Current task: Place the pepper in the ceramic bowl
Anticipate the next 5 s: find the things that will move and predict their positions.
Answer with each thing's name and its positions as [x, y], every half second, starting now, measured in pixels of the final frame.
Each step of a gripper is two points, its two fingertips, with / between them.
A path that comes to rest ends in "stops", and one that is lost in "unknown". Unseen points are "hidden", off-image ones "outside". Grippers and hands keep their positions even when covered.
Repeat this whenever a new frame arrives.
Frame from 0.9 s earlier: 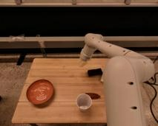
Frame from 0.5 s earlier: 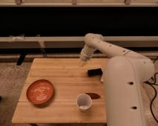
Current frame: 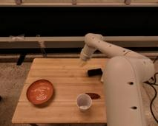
robot's right gripper: [80, 69]/[78, 64] [80, 69]/[78, 64] [80, 69]/[78, 64] [80, 69]/[78, 64] [82, 73]/[79, 67] [84, 82]/[80, 77] [91, 90]/[87, 84] [97, 95]/[91, 84] [99, 101]/[91, 86] [98, 104]/[90, 90] [95, 104]/[89, 93]

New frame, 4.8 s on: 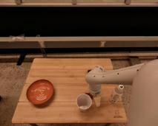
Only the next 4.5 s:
dark red pepper: [93, 96] [93, 96] [94, 96] [87, 89] [74, 83] [56, 86] [44, 88] [42, 88] [42, 90] [42, 93]
robot's right gripper: [96, 105]/[89, 91] [93, 102]/[90, 95] [92, 97]/[91, 96] [87, 88]/[86, 87] [74, 82]/[73, 81] [55, 85]/[54, 85] [46, 91]/[39, 89] [50, 92]/[35, 85] [49, 92]/[33, 84] [55, 83]/[41, 74]

